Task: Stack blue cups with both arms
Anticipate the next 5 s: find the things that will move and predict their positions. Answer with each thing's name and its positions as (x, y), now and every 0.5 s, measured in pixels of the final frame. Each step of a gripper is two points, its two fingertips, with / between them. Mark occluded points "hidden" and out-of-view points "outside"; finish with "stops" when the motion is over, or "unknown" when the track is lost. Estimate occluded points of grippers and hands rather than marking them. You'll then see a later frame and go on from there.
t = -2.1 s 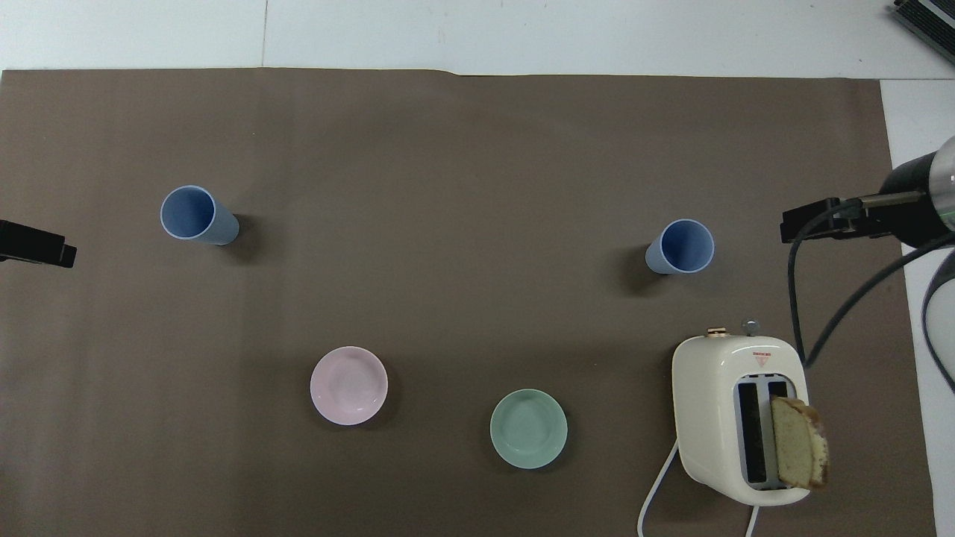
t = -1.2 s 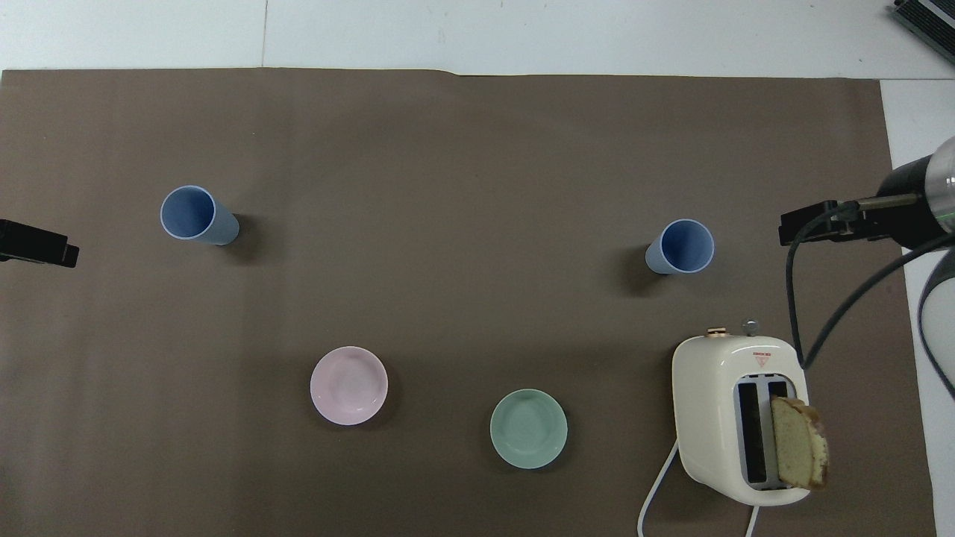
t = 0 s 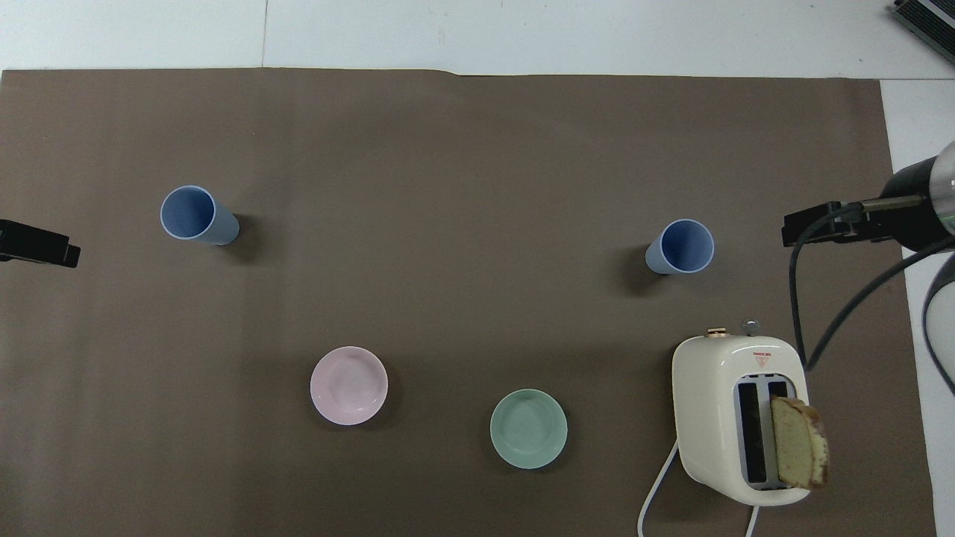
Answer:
robot's left gripper: (67, 255)/outside (68, 255)/outside (68, 255)/outside (68, 255)/outside (68, 255)/outside (68, 254)/outside (67, 250)/outside (68, 247)/outside (67, 246)/outside (67, 245)/outside (83, 236)/(1, 227)

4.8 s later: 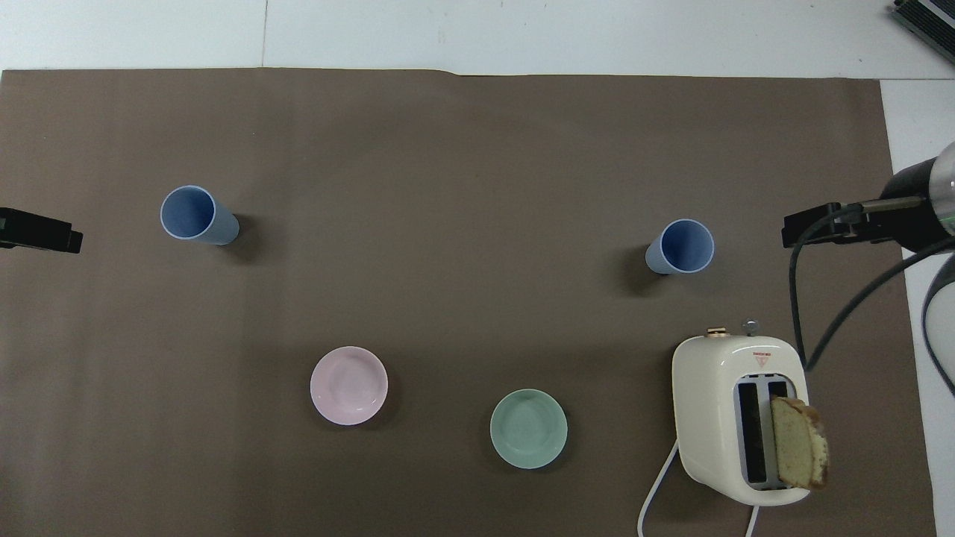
blue cup: (198, 216) (198, 216) (198, 216) (198, 216) (198, 216) (198, 216) (198, 218) (200, 221) (222, 214) (298, 221) (386, 241)
robot's left gripper: (70, 241)/outside (108, 228)/(32, 219) (137, 218)/(68, 210) (158, 208)/(95, 202) (174, 205)/(115, 199) (190, 219)/(141, 214) (185, 225)/(156, 222) (174, 221)/(171, 221) (178, 210)/(175, 210) (288, 220)/(285, 220) (368, 241)/(365, 241)

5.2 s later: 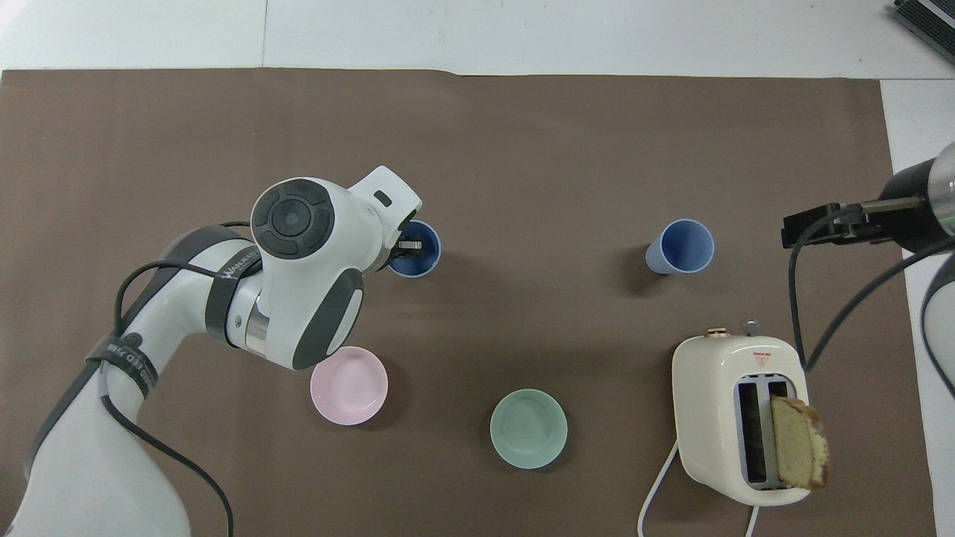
blue cup: (413, 249) (433, 263) stops
blue cup: (680, 248) (680, 248) (680, 248) (680, 248) (680, 248) (680, 248) (684, 247) (686, 241) (662, 214) (561, 223) (469, 238)
robot's left gripper: (393, 250)/(390, 250) (413, 264)/(410, 264) (428, 265)/(391, 266) (406, 254)/(347, 256) (274, 240)/(207, 236) (174, 222)/(99, 219) (128, 229)/(48, 220) (113, 245)/(33, 234) stops
robot's right gripper: (871, 233)/(789, 238) (870, 236)/(788, 241) (869, 240)/(787, 244) (834, 228)/(760, 232) (779, 250)/(718, 252) (756, 253)/(702, 253) (722, 257)/(695, 257) (707, 246)/(705, 246) (684, 218)/(681, 218) (585, 228)/(582, 228) (484, 248)/(482, 248)

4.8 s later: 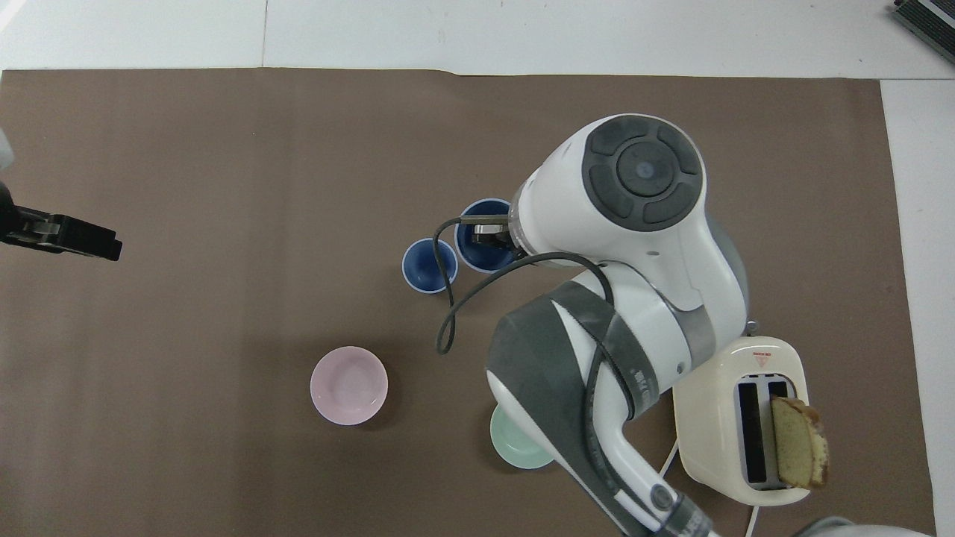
blue cup: (488, 234) (441, 244) (425, 252) (425, 254) (427, 256) (427, 260) stops
robot's right gripper: (523, 242)/(520, 242) (470, 252)/(467, 251) (456, 260)/(454, 259) (455, 260)/(453, 260) (457, 261)/(455, 260) (457, 264)/(454, 264) (467, 265)/(444, 263) (486, 258)/(459, 255) (625, 220)/(555, 217) (792, 213)/(709, 219) (895, 227)/(808, 239)

